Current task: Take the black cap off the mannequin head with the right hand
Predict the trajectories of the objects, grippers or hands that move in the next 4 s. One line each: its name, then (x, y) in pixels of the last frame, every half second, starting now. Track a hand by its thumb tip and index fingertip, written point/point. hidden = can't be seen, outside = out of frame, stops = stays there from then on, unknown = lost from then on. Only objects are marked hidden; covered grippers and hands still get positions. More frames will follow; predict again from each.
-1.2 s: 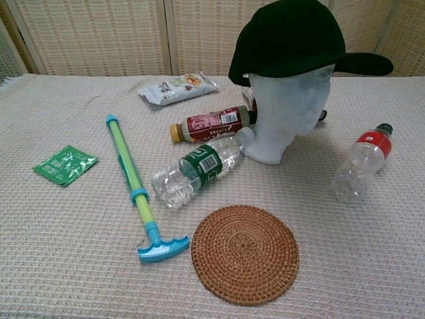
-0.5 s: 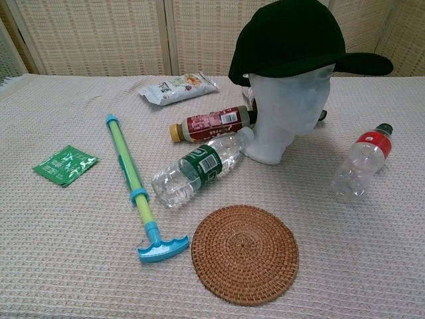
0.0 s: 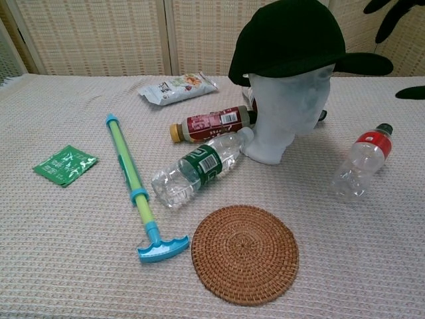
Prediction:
black baseball cap: (302, 43) (301, 41) (304, 33) (327, 15) (347, 16) (379, 52) (382, 89) (373, 102) (374, 105)
right robot hand: (397, 95)/(378, 41) (351, 79)/(344, 52) (359, 57)/(354, 41) (381, 13)/(374, 1) outside outside outside (402, 116)/(398, 89) outside

